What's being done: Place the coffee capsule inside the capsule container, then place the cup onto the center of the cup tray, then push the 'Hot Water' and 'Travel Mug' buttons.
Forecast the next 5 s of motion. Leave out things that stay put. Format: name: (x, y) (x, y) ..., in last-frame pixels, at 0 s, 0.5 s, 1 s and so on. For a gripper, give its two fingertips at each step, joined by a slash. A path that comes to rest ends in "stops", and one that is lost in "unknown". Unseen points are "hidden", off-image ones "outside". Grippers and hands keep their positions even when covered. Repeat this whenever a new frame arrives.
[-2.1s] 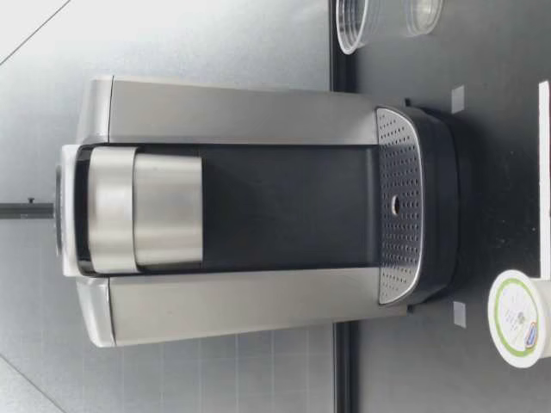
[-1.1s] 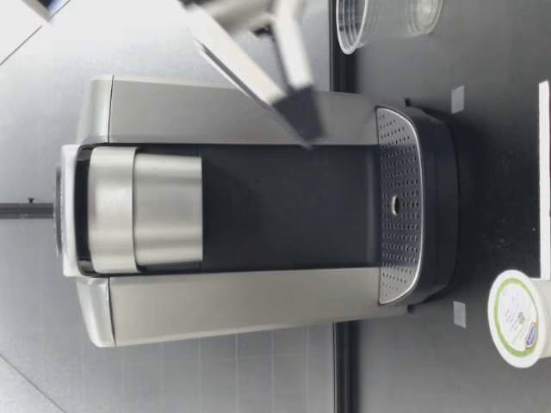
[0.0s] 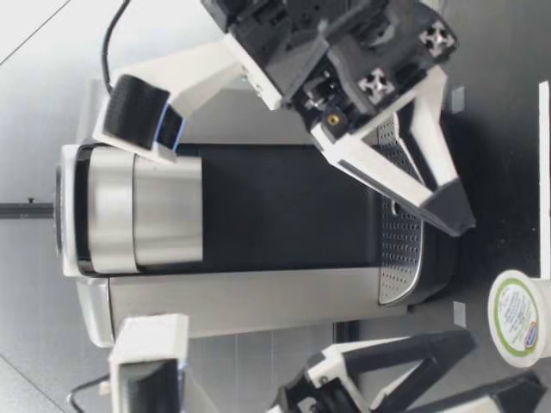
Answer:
white coffee capsule with green rim: (529, 318) (529, 318) (529, 318) (513, 316) (496, 314) (480, 312) (461, 311) (443, 309) (424, 308) (420, 308) (417, 306)
silver coffee machine lid: (96, 210) (96, 210) (96, 210) (96, 210) (96, 210) (96, 210) (87, 210) (77, 211) (67, 211) (41, 210) (36, 210)
left gripper: (472, 339)/(541, 380) (486, 325)/(548, 361) (494, 313)/(549, 353) (474, 308)/(530, 344) (455, 302)/(510, 336) (435, 297)/(489, 327) (419, 297)/(469, 326) (403, 296)/(448, 324) (387, 296)/(428, 323) (384, 296)/(424, 322) (380, 293)/(421, 320)
right gripper: (456, 235)/(471, 227) (476, 254)/(490, 246) (492, 271)/(504, 264) (432, 264)/(445, 257) (372, 257)/(385, 250) (312, 250)/(325, 244) (216, 238)/(230, 233) (121, 227)/(134, 222) (26, 215)/(39, 211) outside outside

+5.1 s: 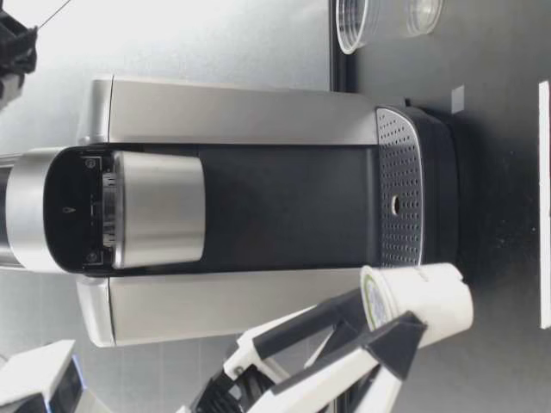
white coffee capsule with green rim: (417, 305) (399, 294) (265, 250) (45, 229) (34, 216) (52, 213) (66, 209) (96, 209) (96, 209) (96, 209) hidden
silver coffee machine lid: (36, 210) (24, 210) (19, 210) (19, 210) (19, 210) (19, 210) (19, 210) (19, 210) (19, 210) (28, 210) (51, 211)
left gripper: (380, 293)/(420, 319) (360, 281)/(399, 308) (217, 250)/(248, 268) (11, 227)/(44, 245) (15, 211)/(46, 225) (32, 206)/(69, 218) (34, 201)/(80, 213) (23, 199)/(84, 204) (44, 267)/(80, 275) (58, 323)/(77, 332) (61, 360)/(77, 366)

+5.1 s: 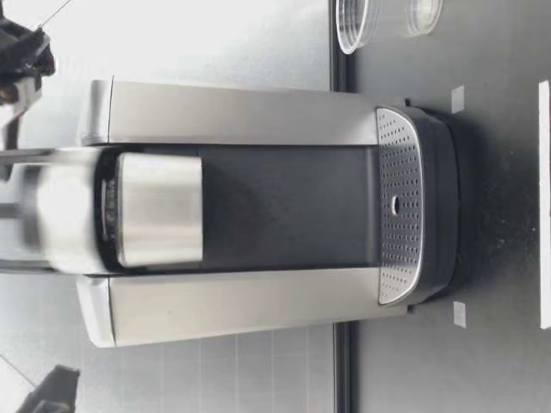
clear plastic cup: (387, 12) (387, 12) (387, 12) (387, 12) (387, 12) (387, 12) (383, 21) (361, 63) (339, 105) (337, 156) (343, 194)
silver coffee machine lid: (55, 211) (82, 210) (93, 210) stops
left gripper: (62, 367)/(77, 373) (66, 369)/(83, 374) (70, 370)/(87, 375) (87, 371)/(103, 376) (107, 371)/(123, 377) (120, 374)/(136, 380) (127, 377)/(143, 383) (123, 382)/(140, 388) (119, 387)/(137, 393) (132, 389)/(150, 395) (146, 391)/(164, 397)
right gripper: (0, 182)/(5, 178) (8, 186)/(18, 181) outside outside outside outside outside outside (299, 69)/(306, 64) (306, 106)/(313, 101) (313, 148)/(320, 142)

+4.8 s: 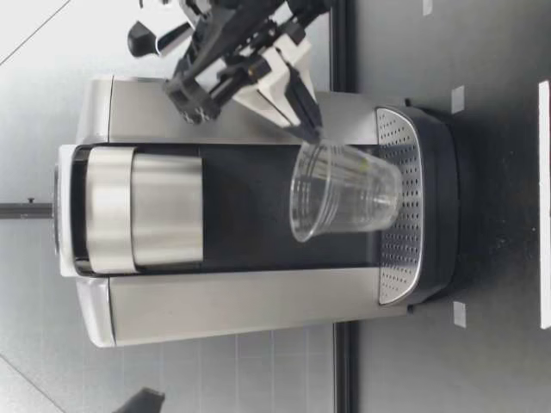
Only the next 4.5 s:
left gripper: (146, 389)/(164, 395) (146, 393)/(164, 399) (148, 395)/(167, 401) (148, 396)/(166, 402) (126, 380)/(144, 386) (91, 353)/(109, 358) (65, 342)/(84, 347) (63, 342)/(81, 346) (62, 342)/(80, 346) (51, 342)/(69, 347)
right gripper: (313, 144)/(320, 138) (313, 154)/(319, 148) (304, 158)/(319, 146) (274, 123)/(292, 109) (193, 81)/(211, 72) (89, 53)/(105, 50) (42, 41)/(58, 40) (47, 40)/(64, 39) (46, 37)/(62, 36) (44, 37)/(61, 35)

